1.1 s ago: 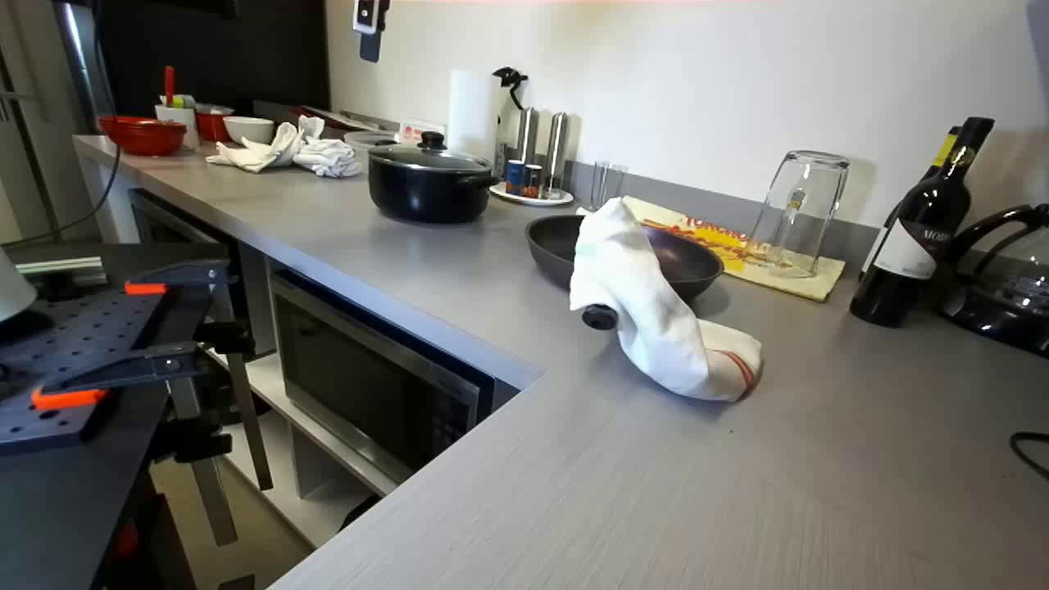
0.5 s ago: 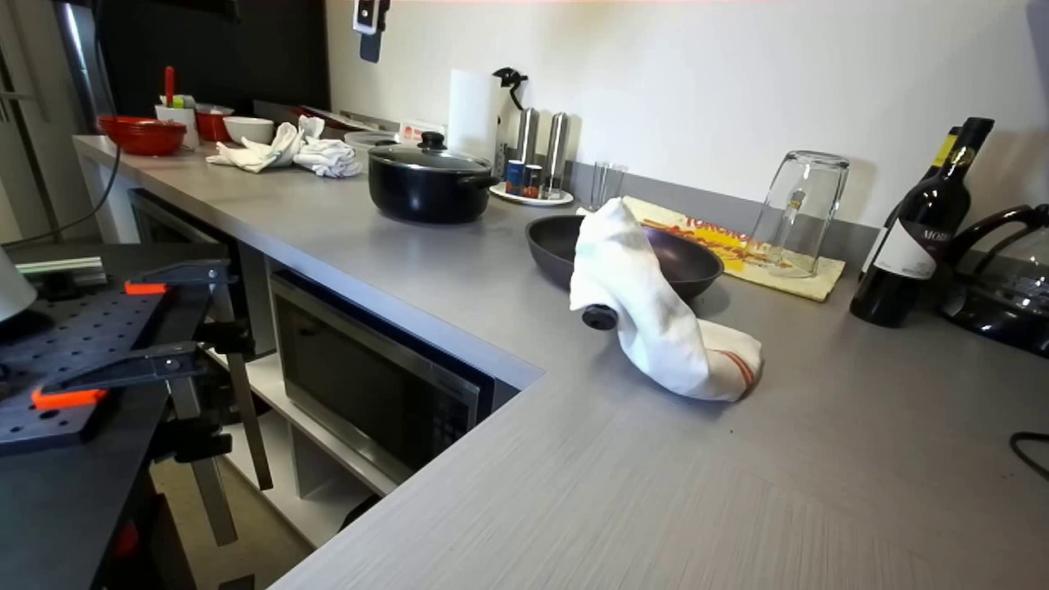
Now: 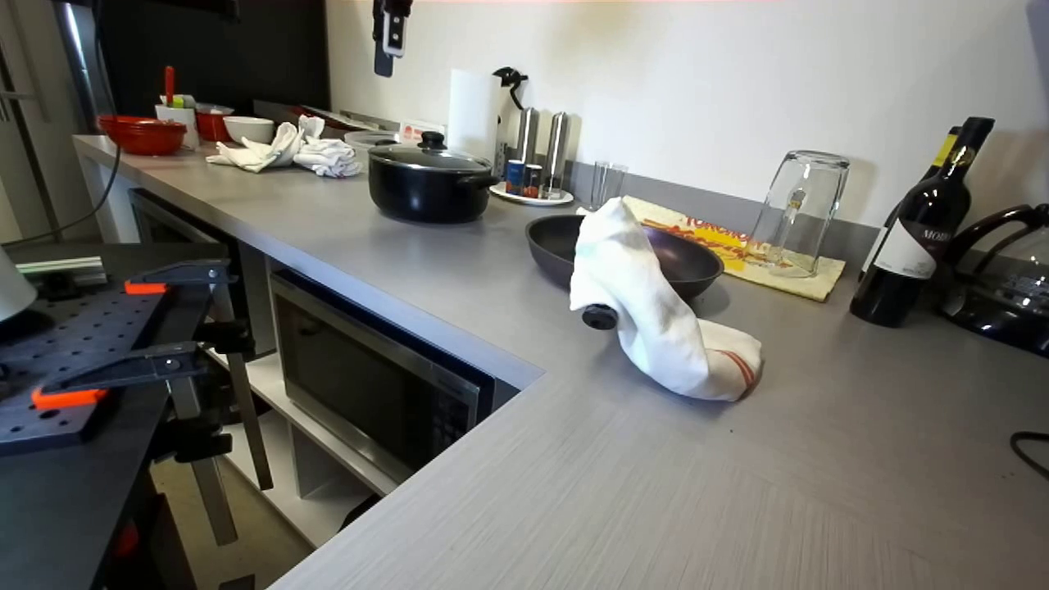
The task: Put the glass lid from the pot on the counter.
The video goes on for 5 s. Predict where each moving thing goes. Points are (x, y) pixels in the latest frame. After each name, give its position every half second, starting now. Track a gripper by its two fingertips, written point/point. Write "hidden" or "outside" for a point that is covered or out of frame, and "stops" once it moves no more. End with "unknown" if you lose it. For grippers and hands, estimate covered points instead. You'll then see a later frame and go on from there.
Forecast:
glass lid with black knob: (429, 154) (429, 154) (429, 154) (429, 154) (429, 154) (429, 154) (429, 154) (431, 155) (431, 149) (443, 136) (449, 146)
gripper: (395, 59)/(385, 78) (441, 87)/(409, 96) (465, 100)/(423, 102) (472, 119)/(427, 117) (465, 132)/(422, 127) (456, 136)/(413, 131) (450, 146)/(416, 142) (445, 146)/(422, 142) (445, 140)/(422, 137) (454, 121)/(431, 119) (474, 130)/(449, 127)

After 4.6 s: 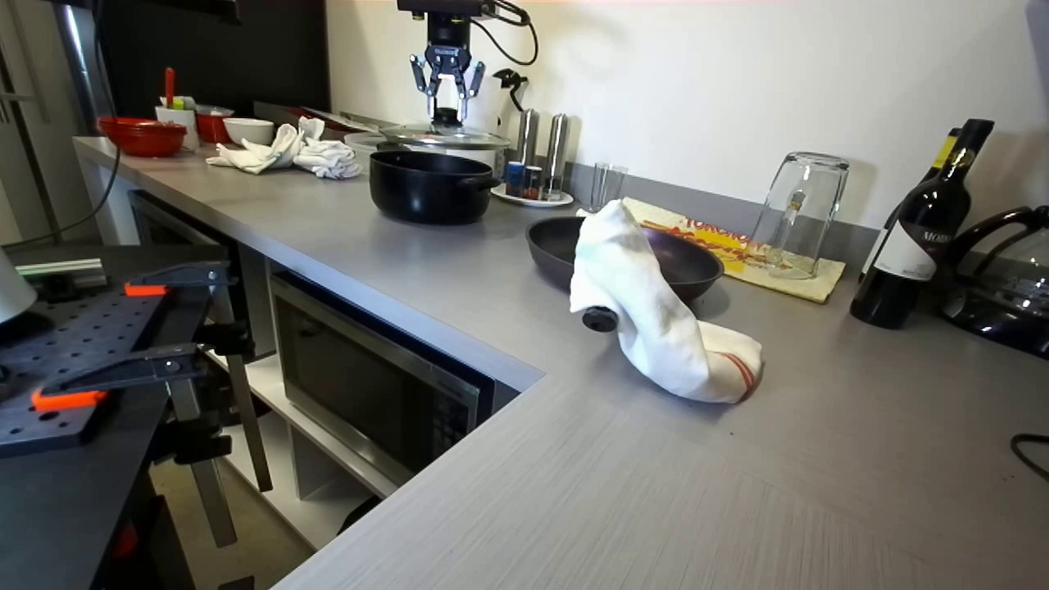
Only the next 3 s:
glass lid with black knob: (446, 133) (450, 149) (454, 166) (434, 181) (408, 211) (411, 236) (421, 246)
gripper: (459, 120)/(435, 118) (476, 134)/(451, 131) (471, 149)/(446, 144) (451, 163)/(426, 156) (426, 195)/(402, 186) (430, 219)/(406, 210) (438, 234)/(415, 224)

